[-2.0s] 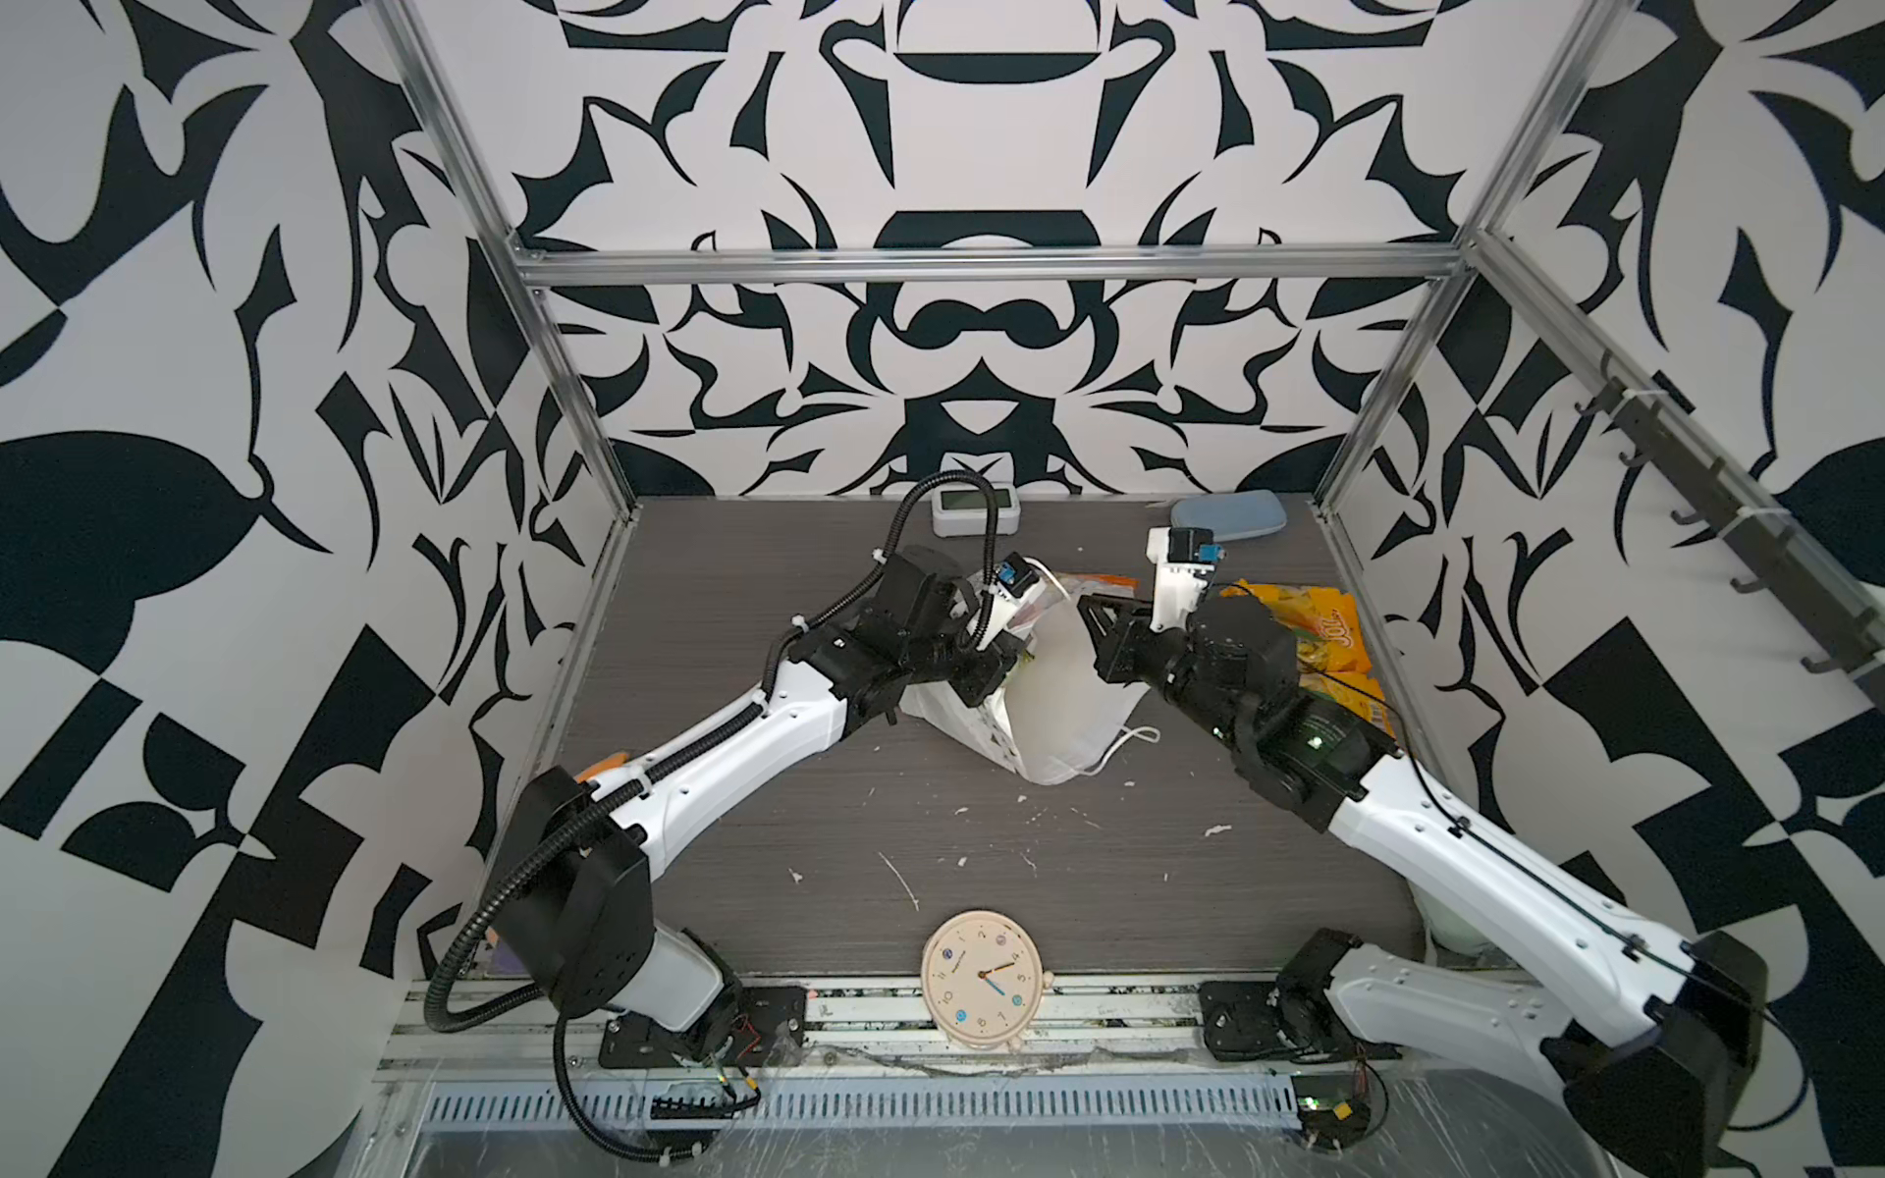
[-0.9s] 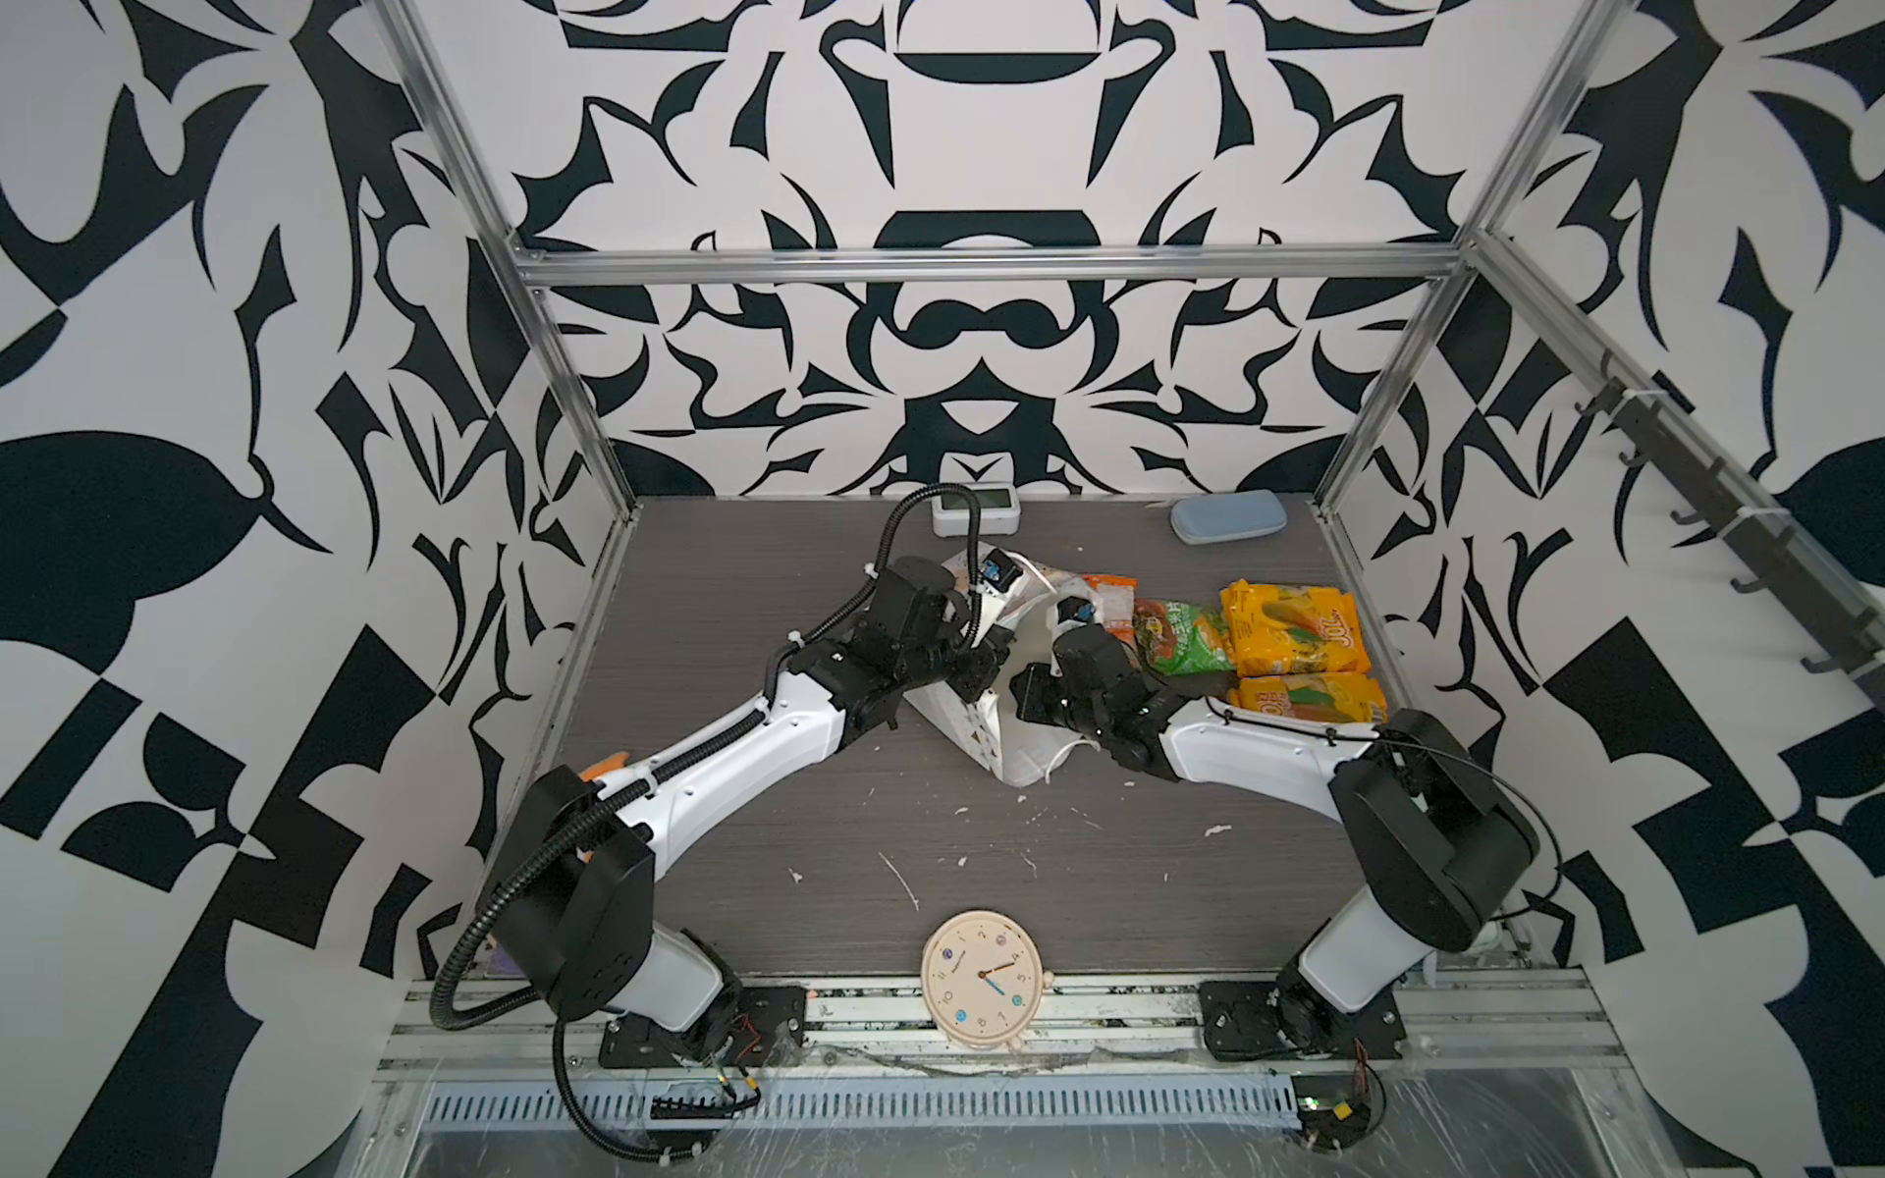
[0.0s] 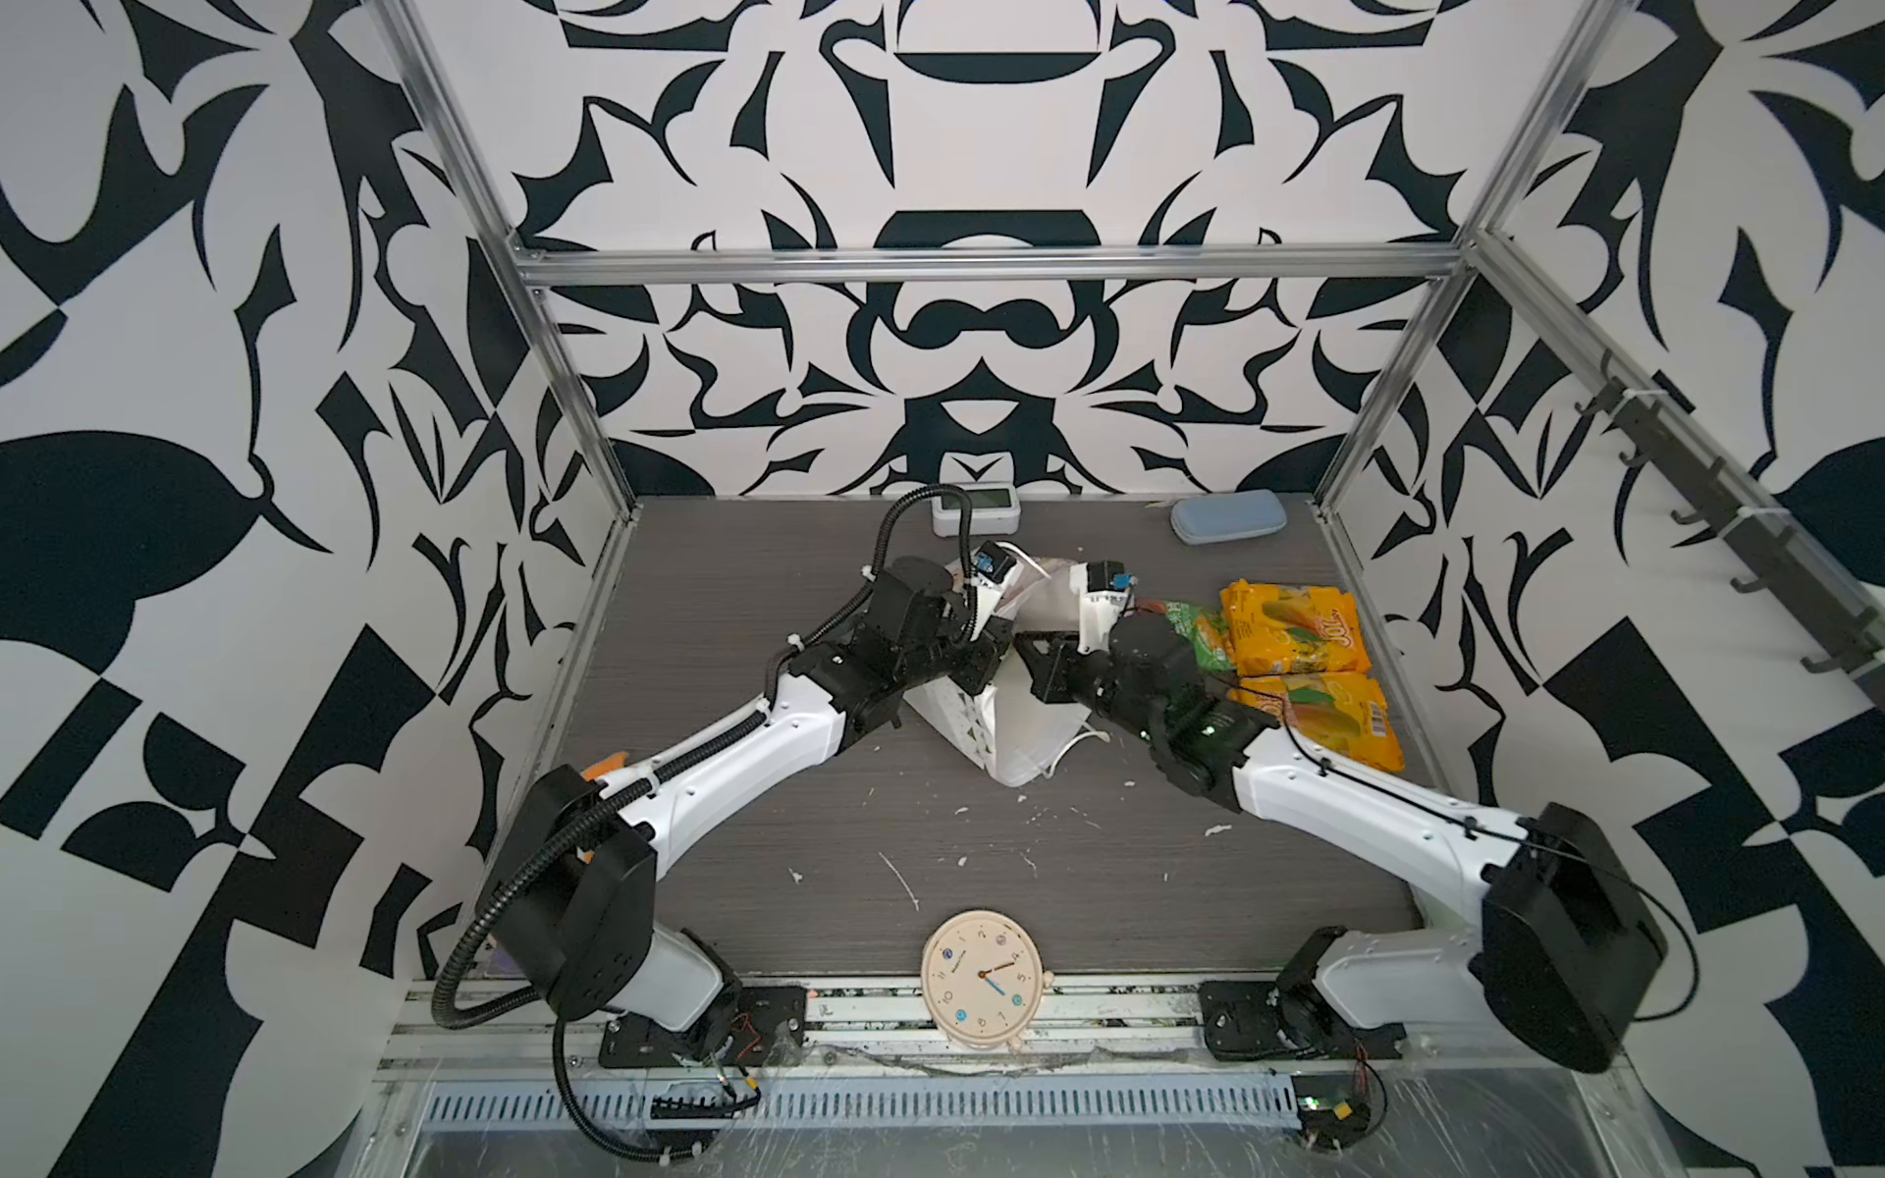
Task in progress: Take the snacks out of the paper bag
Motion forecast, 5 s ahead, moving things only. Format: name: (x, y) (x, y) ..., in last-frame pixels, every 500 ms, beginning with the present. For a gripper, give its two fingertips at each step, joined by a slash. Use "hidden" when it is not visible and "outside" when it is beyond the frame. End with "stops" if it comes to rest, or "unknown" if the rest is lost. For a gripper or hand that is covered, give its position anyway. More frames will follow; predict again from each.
white paper bag: (998, 671) (995, 666) (993, 660) (991, 655) (990, 651) (989, 644) (984, 639) (984, 645) (978, 645) (962, 644) (949, 636)
robot's right gripper: (1012, 640)/(1019, 641) (1010, 685)/(1011, 685) (983, 705)/(985, 705) (978, 671)/(1004, 680) (961, 662)/(986, 678) (955, 645)/(963, 651) (968, 651)/(969, 651) (997, 665)/(998, 665) (1005, 648)/(1006, 649) (997, 646)/(1010, 652) (990, 679)/(1009, 689)

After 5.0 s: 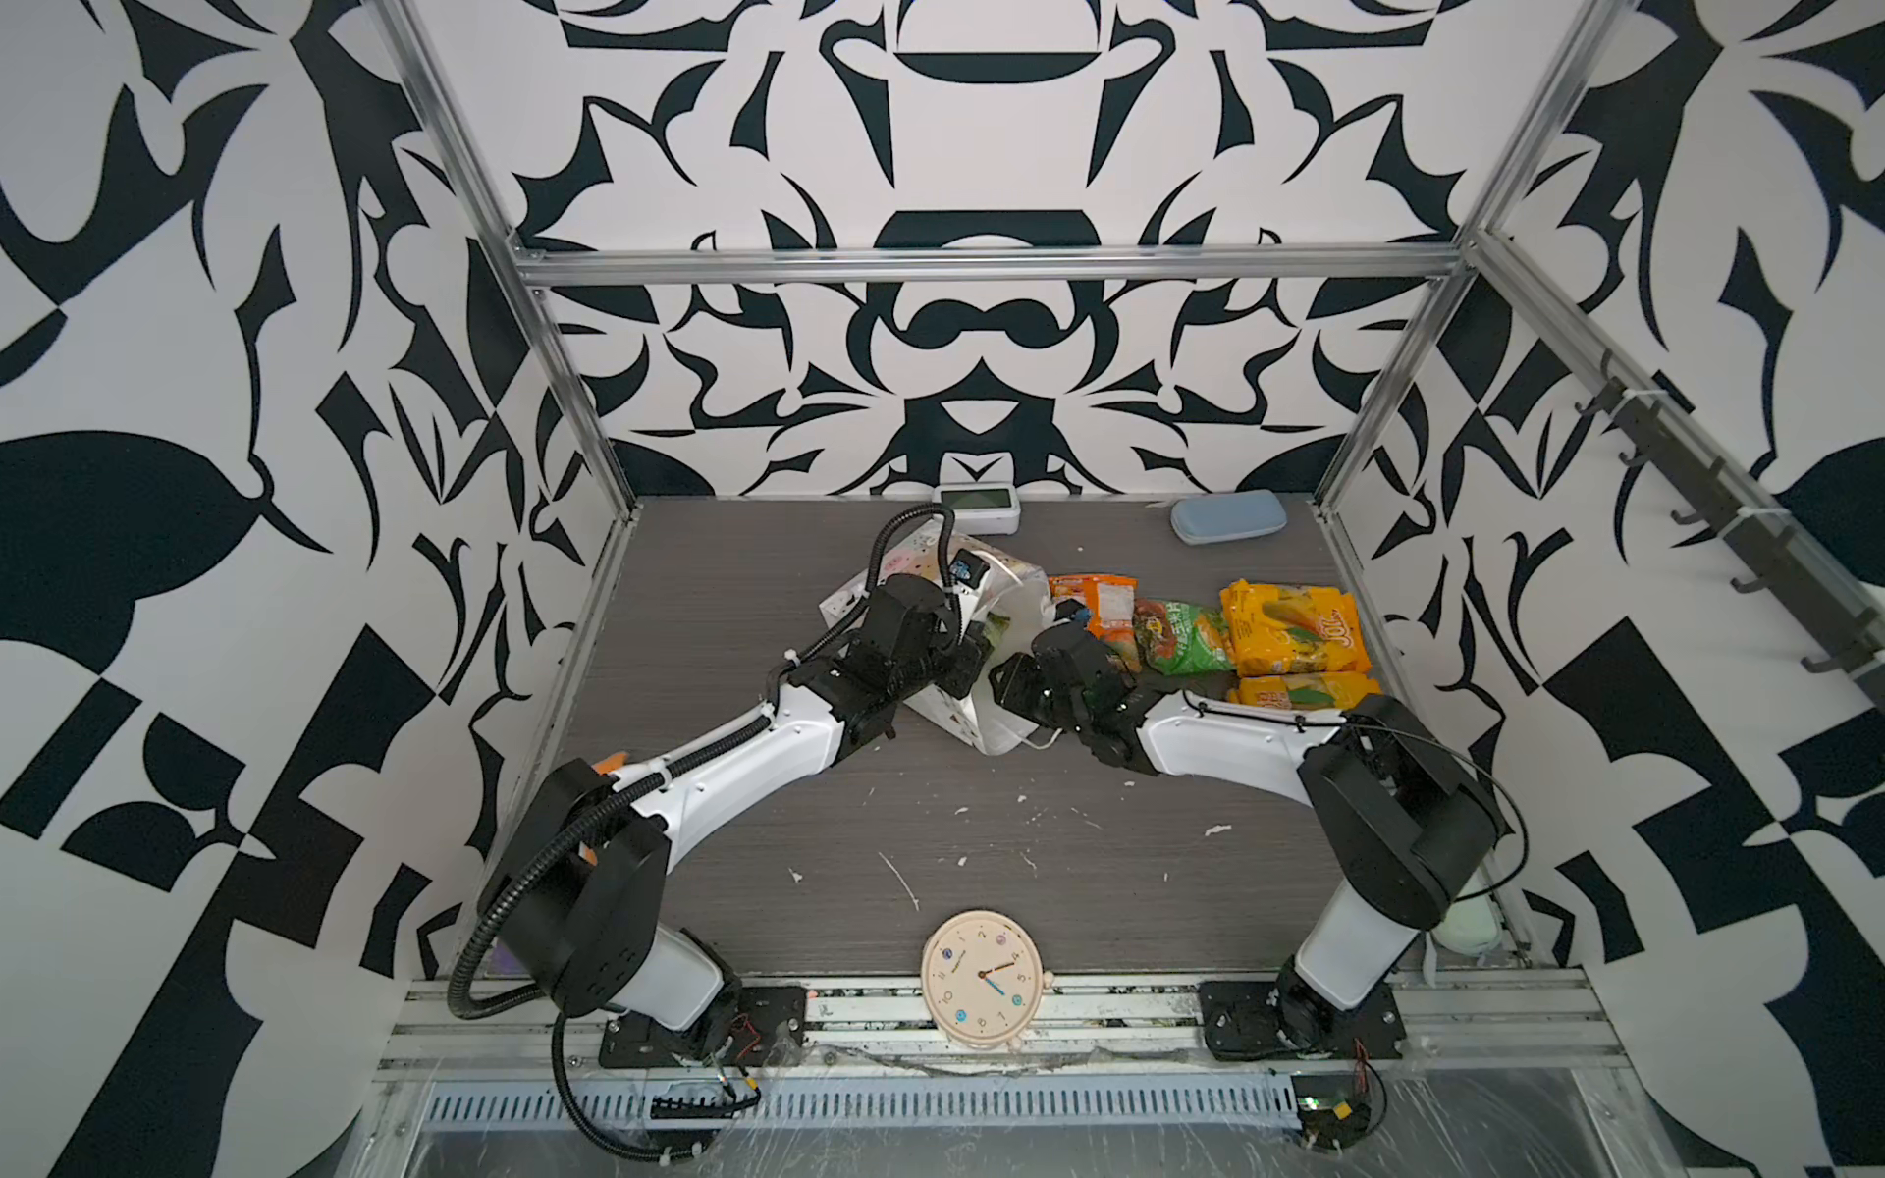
green Fox's candy packet: (969, 639) (969, 639) (969, 639) hidden hidden hidden (987, 657) (998, 648) (1020, 634) (1072, 647) (1152, 678)
robot's left gripper: (979, 626)/(981, 628) (980, 623)/(982, 624) (981, 623)/(982, 624) (987, 627)/(988, 629) (972, 622)/(974, 623) (965, 627)/(966, 628) (960, 623)/(962, 625) (963, 633)/(965, 634) (962, 621)/(963, 622) (946, 612)/(948, 613) (942, 608)/(943, 609)
robot's right gripper: (988, 676)/(1008, 686) (965, 688)/(983, 691) (969, 684)/(987, 688) (957, 662)/(982, 673) (942, 646)/(956, 654) (946, 655)/(947, 656) (984, 668)/(986, 669) (999, 650)/(1000, 651) (1028, 630)/(1029, 631) (1087, 650)/(1088, 650) (1178, 687)/(1180, 688)

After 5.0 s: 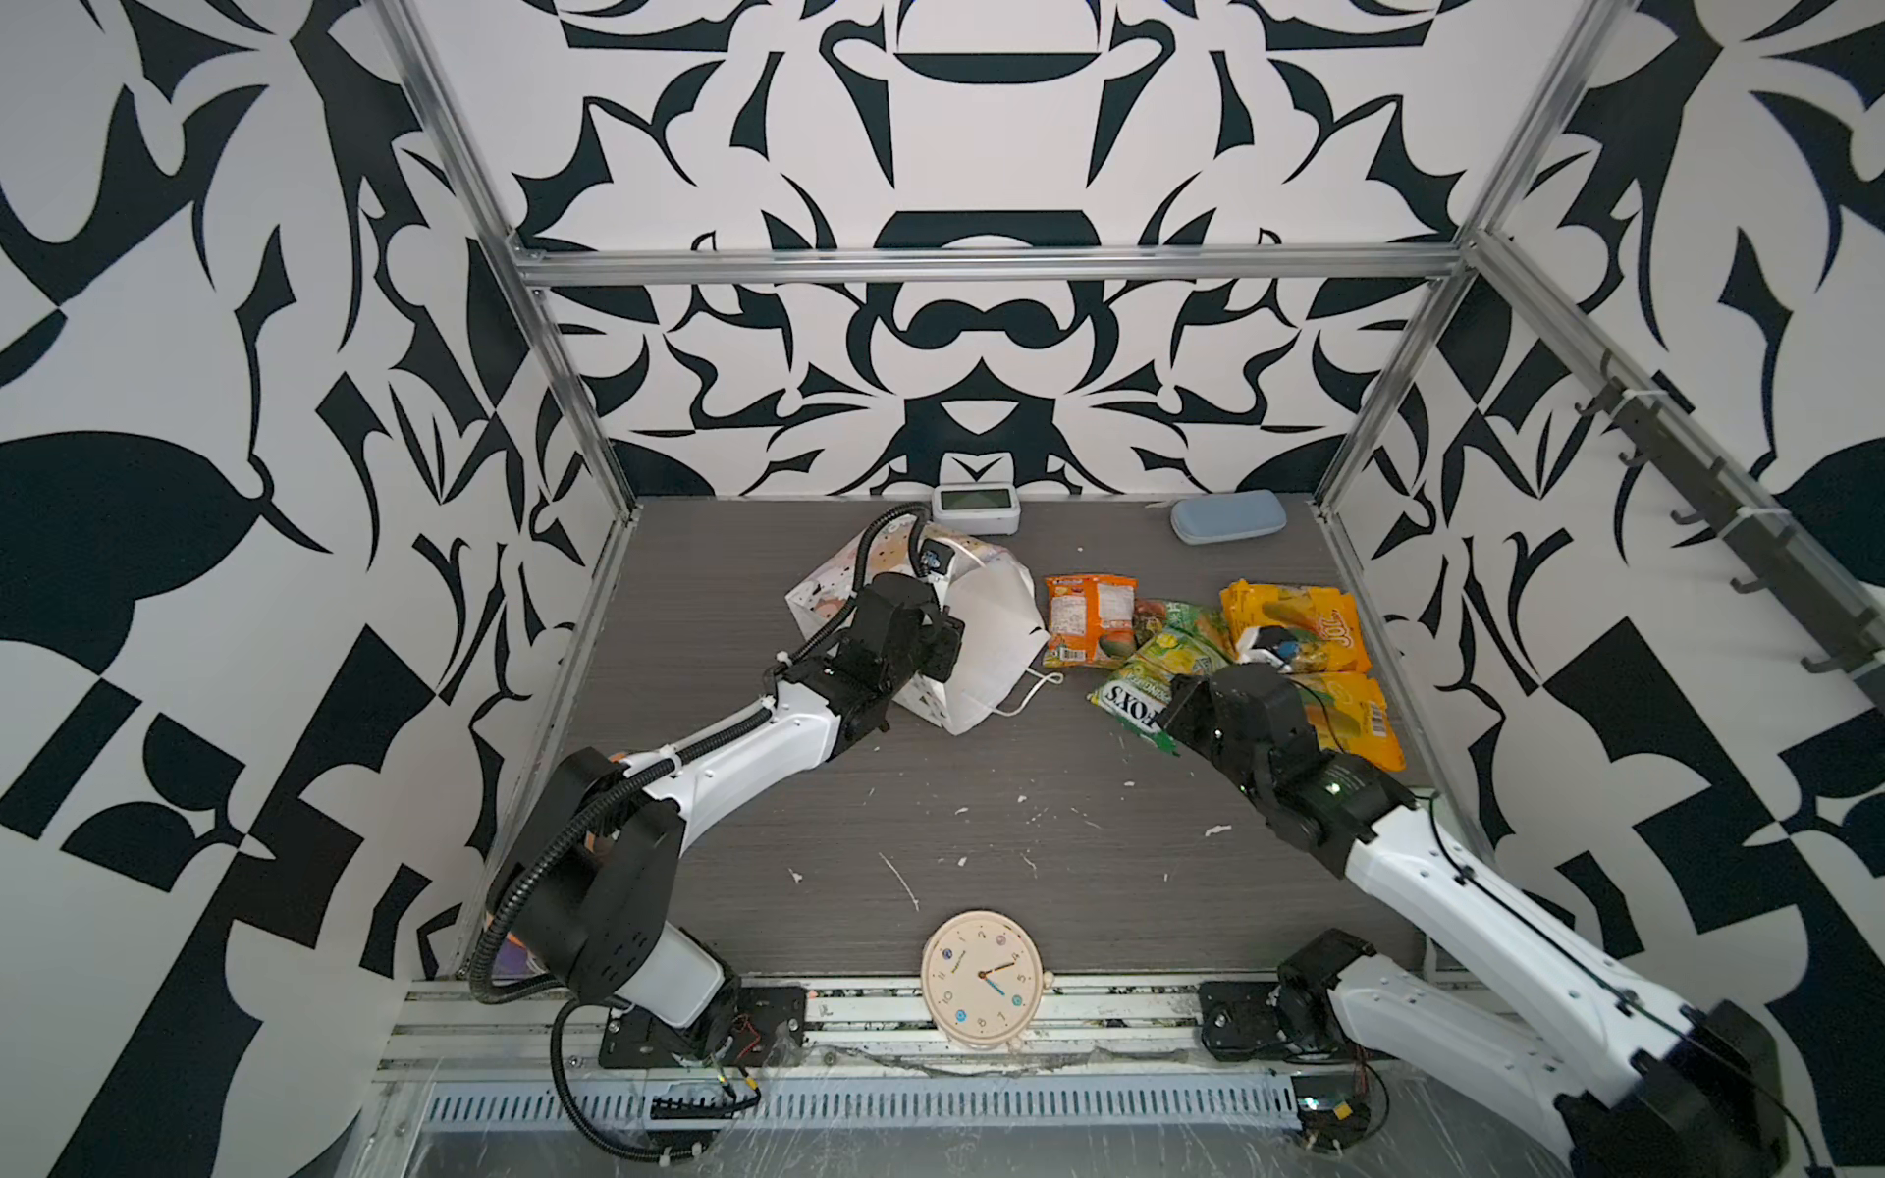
green Fox's candy packet: (1158, 680) (1173, 681) (1180, 713) (1186, 725) stops
robot's right gripper: (1175, 691)/(1176, 692) (1181, 673)/(1182, 673) (1187, 698)/(1188, 698) (1196, 711)/(1202, 710) (1221, 683)/(1237, 682) (1124, 704)/(1171, 697) (1133, 734)/(1171, 728) (1150, 738)/(1187, 731) (1087, 616)/(1117, 620) (974, 643)/(981, 645) (950, 661)/(957, 662)

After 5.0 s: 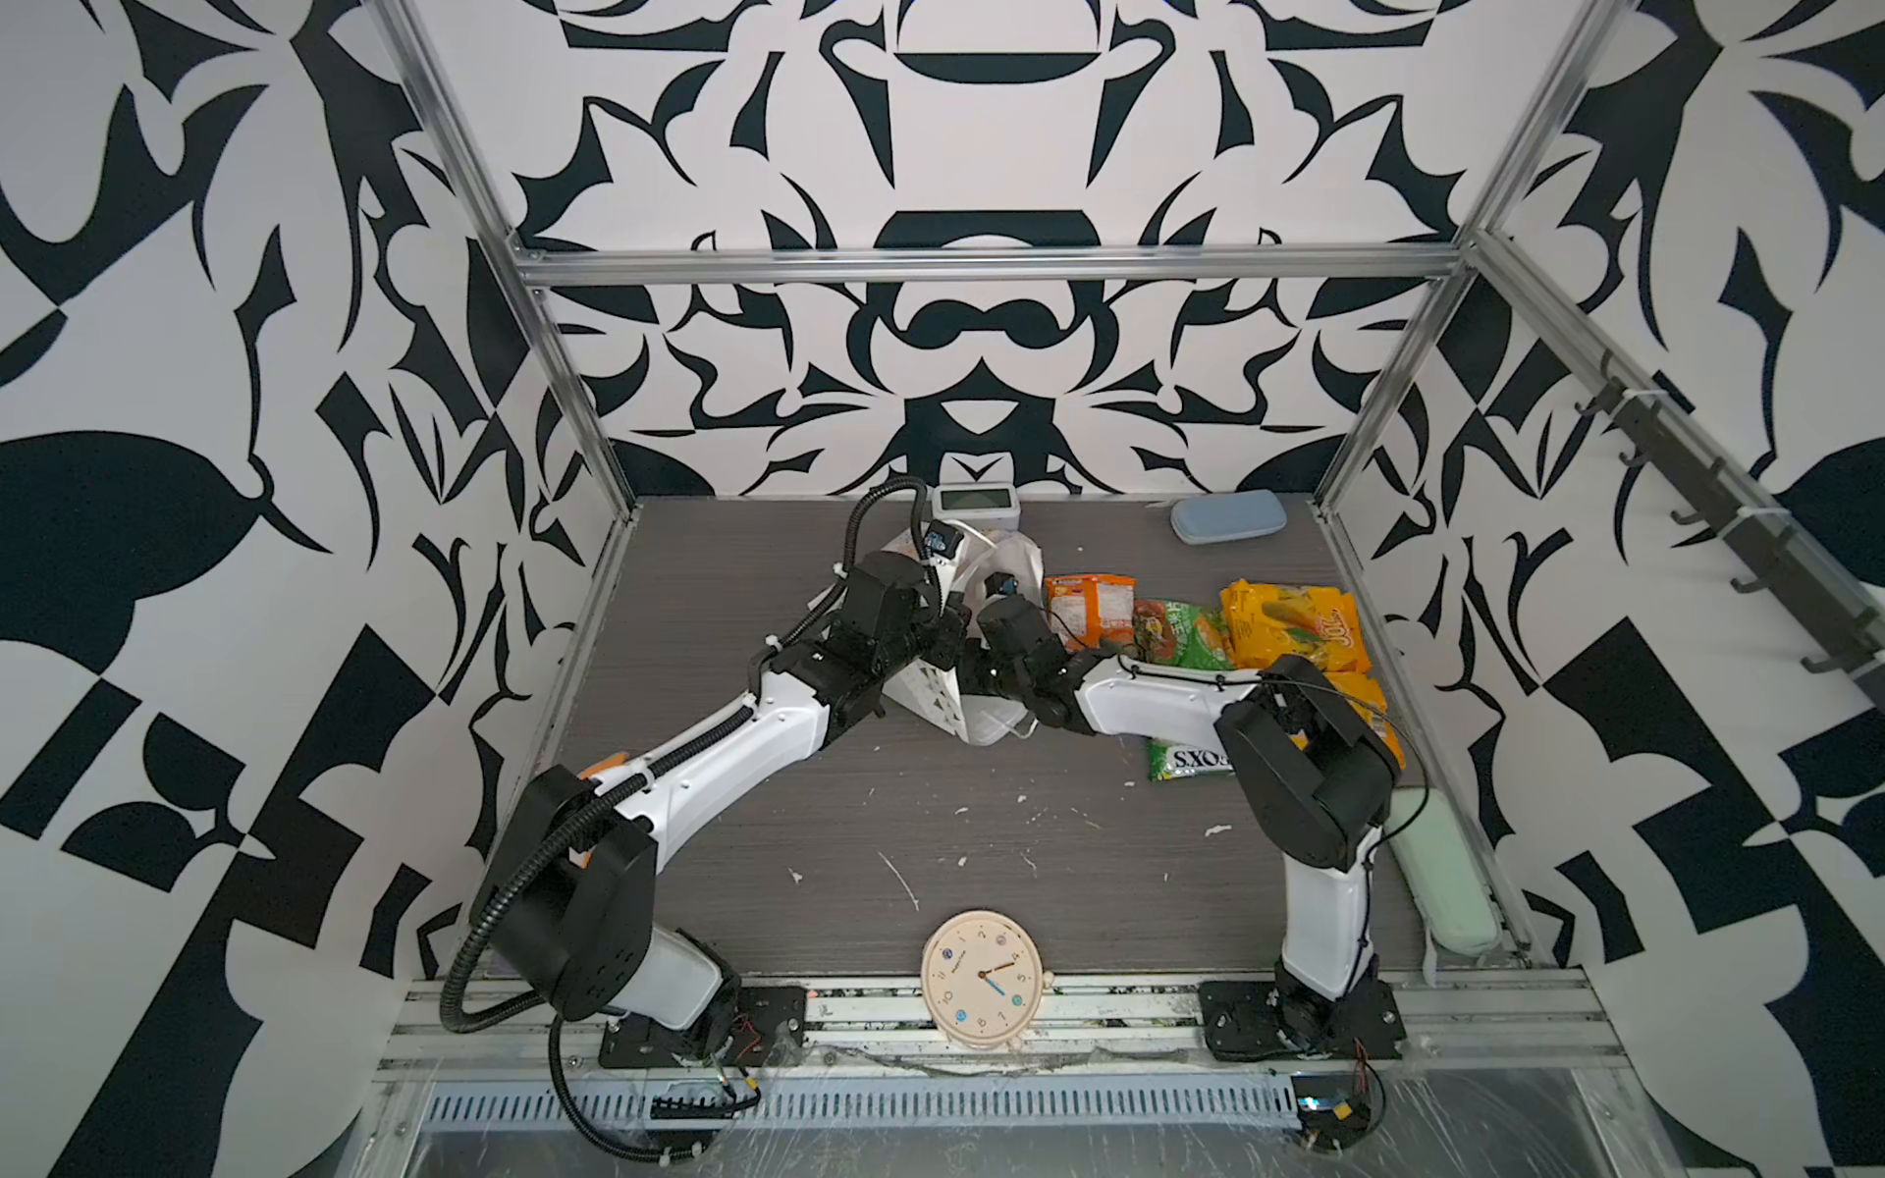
robot's right gripper: (950, 661)/(957, 662) (922, 641)/(953, 649) (897, 612)/(921, 627) (909, 616)/(910, 617) (942, 643)/(943, 644) (964, 647)/(965, 648) (949, 640)/(966, 653) (924, 632)/(939, 648) (924, 625)/(925, 626) (950, 646)/(951, 648) (989, 651)/(991, 652)

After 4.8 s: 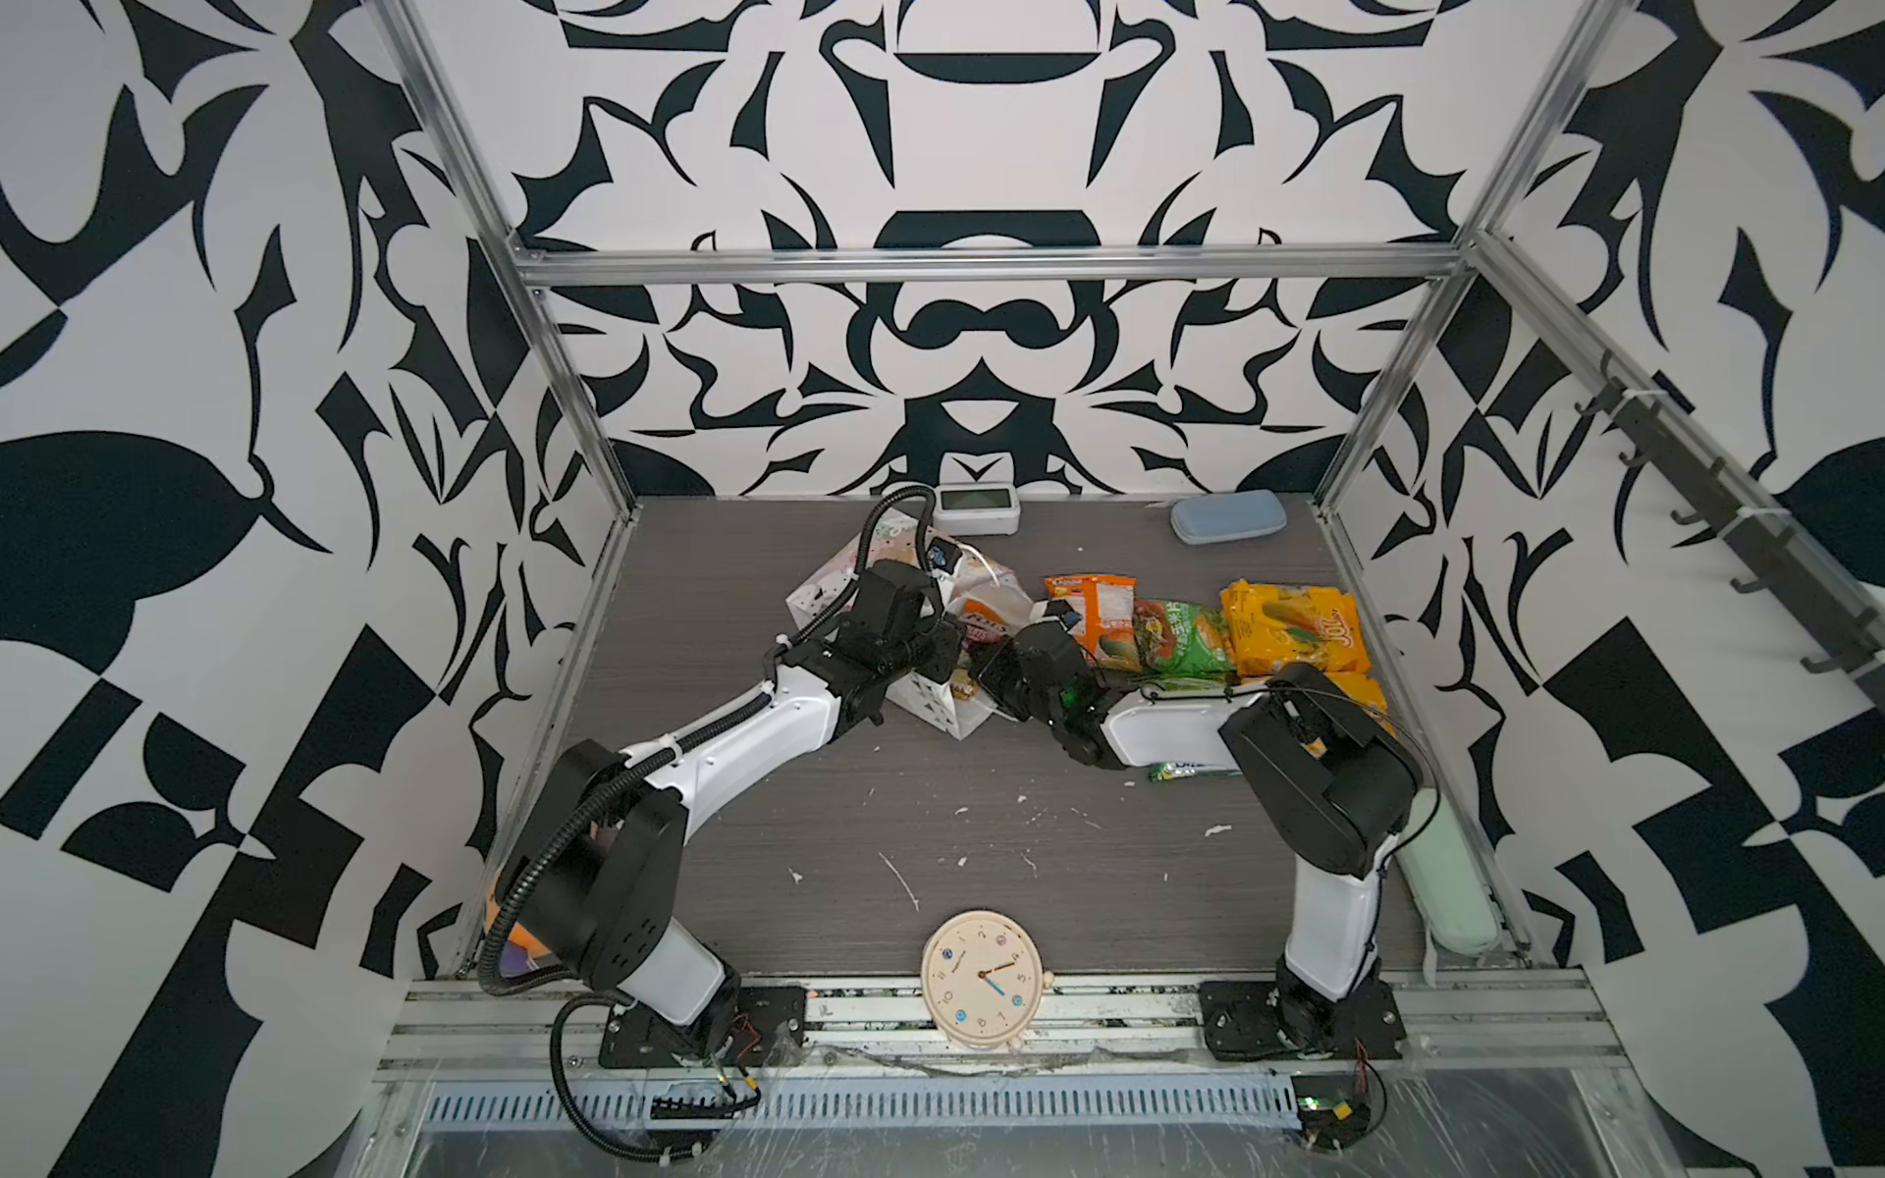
pink and orange Fox's candy packet: (963, 636) (990, 627) (1069, 548) (1094, 630) (1111, 697) (1097, 706) stops
robot's left gripper: (948, 617)/(950, 618) (937, 614)/(938, 615) (904, 570)/(906, 570) (854, 526)/(855, 525) (880, 579)/(881, 577) (866, 570)/(882, 555) (816, 564)/(864, 537) (663, 579)/(718, 550) (748, 655)/(783, 634) (816, 638)/(846, 624) (854, 644)/(880, 634)
robot's right gripper: (972, 656)/(973, 657) (1001, 634)/(1002, 636) (1072, 559)/(1074, 559) (1126, 597)/(1128, 597) (1113, 704)/(1115, 704) (1098, 703)/(1100, 704) (1098, 704)/(1119, 704) (1119, 707)/(1132, 708) (1140, 663)/(1168, 665) (996, 637)/(1016, 637) (962, 614)/(981, 614)

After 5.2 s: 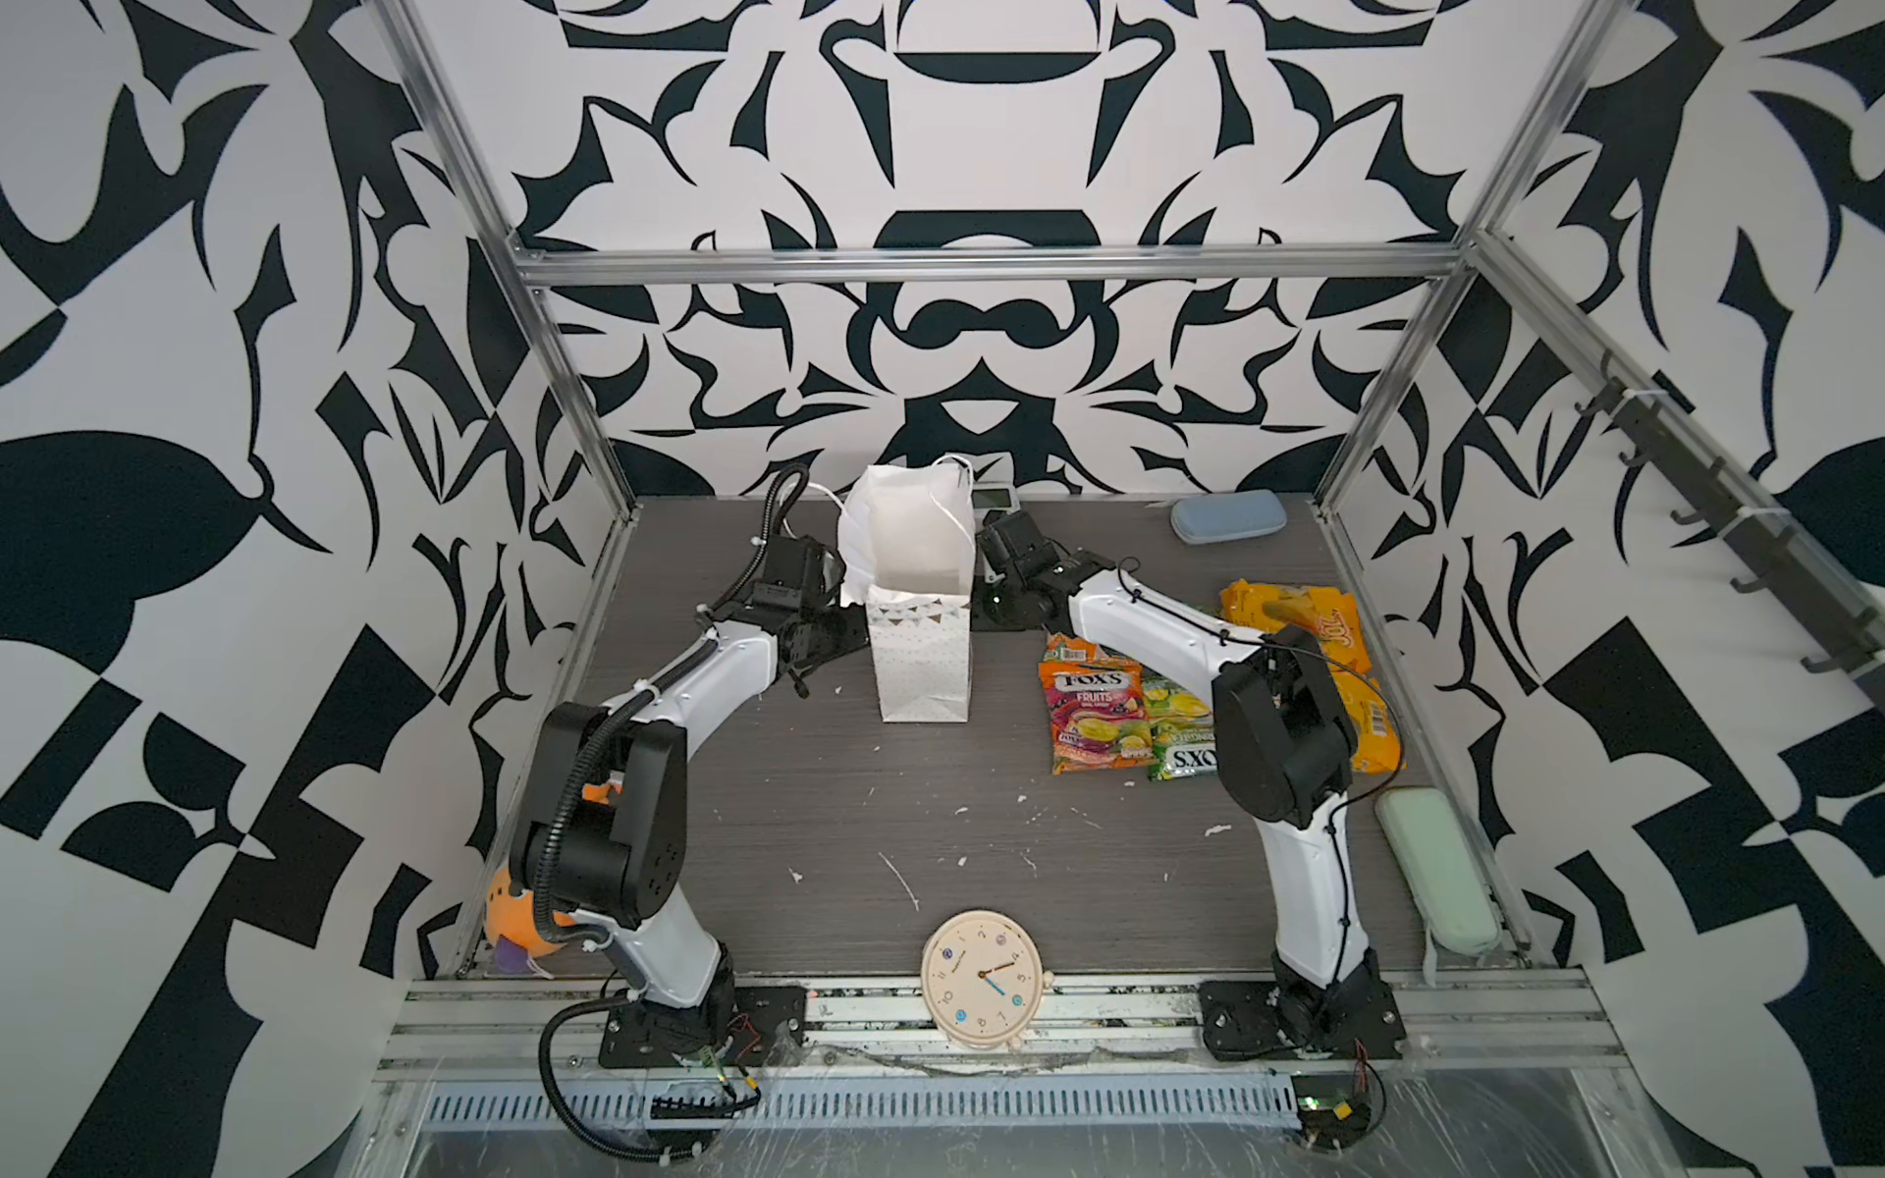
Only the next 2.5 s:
robot's left gripper: (850, 634)/(878, 624) (789, 613)/(855, 598) (684, 617)/(769, 597) (651, 717)/(735, 695) (662, 693)/(739, 674) (681, 679)/(757, 668)
robot's right gripper: (961, 611)/(981, 612) (996, 597)/(1032, 598) (1103, 588)/(1151, 595) (1234, 679)/(1300, 691) (1243, 702)/(1306, 713) (1223, 676)/(1284, 683)

